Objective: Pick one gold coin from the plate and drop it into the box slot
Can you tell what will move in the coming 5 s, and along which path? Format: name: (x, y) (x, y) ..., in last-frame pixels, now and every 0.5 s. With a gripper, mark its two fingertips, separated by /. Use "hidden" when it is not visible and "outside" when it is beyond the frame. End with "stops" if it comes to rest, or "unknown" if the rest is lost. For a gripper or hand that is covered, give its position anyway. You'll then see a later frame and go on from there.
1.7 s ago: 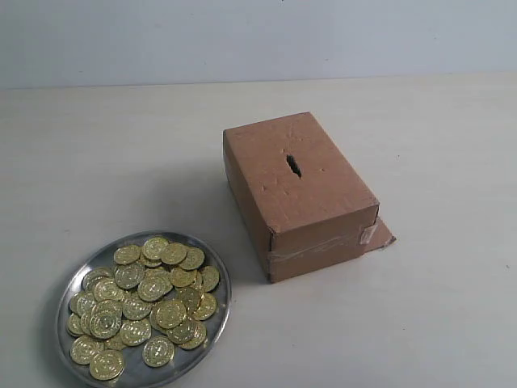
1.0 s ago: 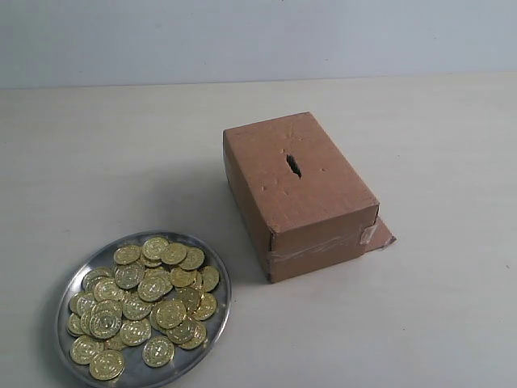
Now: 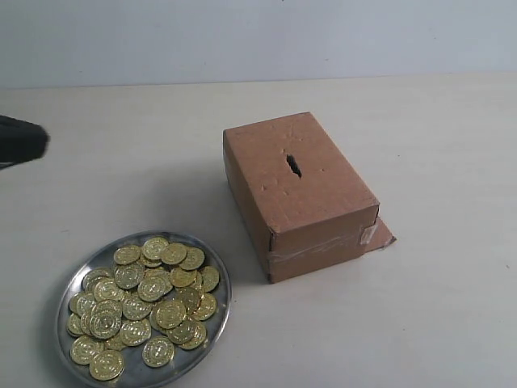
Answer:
gold coin: (170, 314) (170, 314) (170, 314) (170, 314) hidden hidden hidden hidden hidden hidden (204, 167)
robot's left gripper: (50, 142)/(50, 142) (175, 287)/(175, 287) (166, 286)/(165, 287) (182, 288)/(151, 305) (195, 294)/(148, 317) (198, 300)/(153, 323) (196, 300)/(159, 320) (194, 301)/(161, 319) (200, 281)/(167, 302) (210, 183)/(189, 223) (212, 139)/(202, 191)
robot's right gripper: outside outside (510, 207)/(510, 207) (509, 207)/(509, 207) (509, 207)/(509, 207) (509, 207)/(509, 207) (508, 207)/(509, 207) (508, 207)/(509, 207) (506, 207)/(506, 207) (442, 184)/(442, 184) (371, 95)/(371, 95)

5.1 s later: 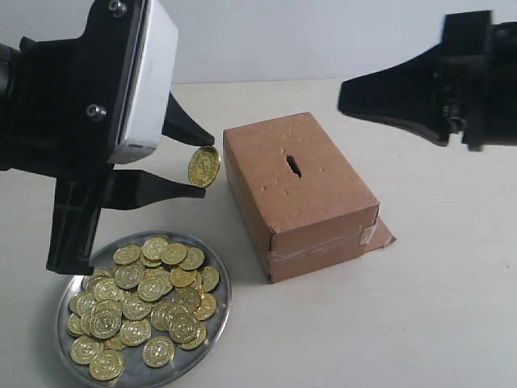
gold coin: (204, 167) (185, 161) (177, 152) hidden (185, 135) (186, 136) (228, 134) (282, 131) (315, 135) (297, 154) (291, 161)
robot's left gripper: (208, 139)/(199, 191) (179, 134)/(173, 183) (180, 129)/(175, 177) (181, 107)/(180, 158) (184, 108)/(185, 158) (185, 107)/(186, 157) (173, 80)/(174, 170) (108, 123)/(112, 174) (106, 122)/(112, 180) stops
robot's right gripper: (337, 100)/(337, 100) (196, 128)/(199, 129) (161, 133)/(213, 148) (163, 135)/(210, 148) (177, 129)/(211, 140) (186, 131)/(189, 132) (211, 124)/(212, 124) (296, 153)/(296, 153) (316, 127)/(317, 127) (292, 150)/(293, 149) (288, 156)/(290, 156)

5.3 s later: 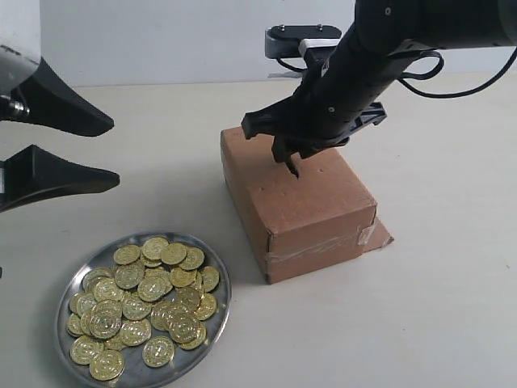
robot's left gripper: (105, 123)/(111, 181) (64, 82)/(65, 84) (12, 189)/(12, 190) (3, 251)/(3, 251) (22, 281)/(23, 281) (26, 287)/(26, 287) (26, 287)/(26, 288) (26, 287)/(26, 288) (26, 287)/(26, 288) (26, 287)/(26, 288) (3, 264)/(3, 265)
robot's right gripper: (275, 156)/(302, 153) outside outside outside outside outside outside outside stops

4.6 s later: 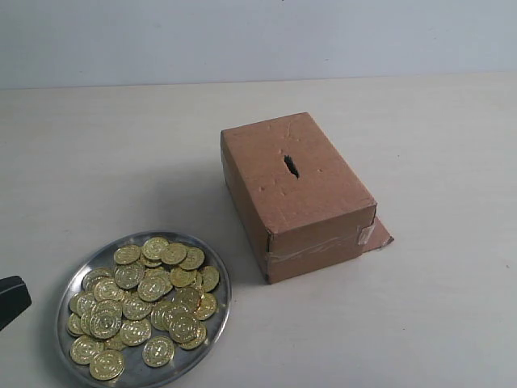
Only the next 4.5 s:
robot's left gripper: (26, 287)/(26, 288) outside outside outside outside outside stops

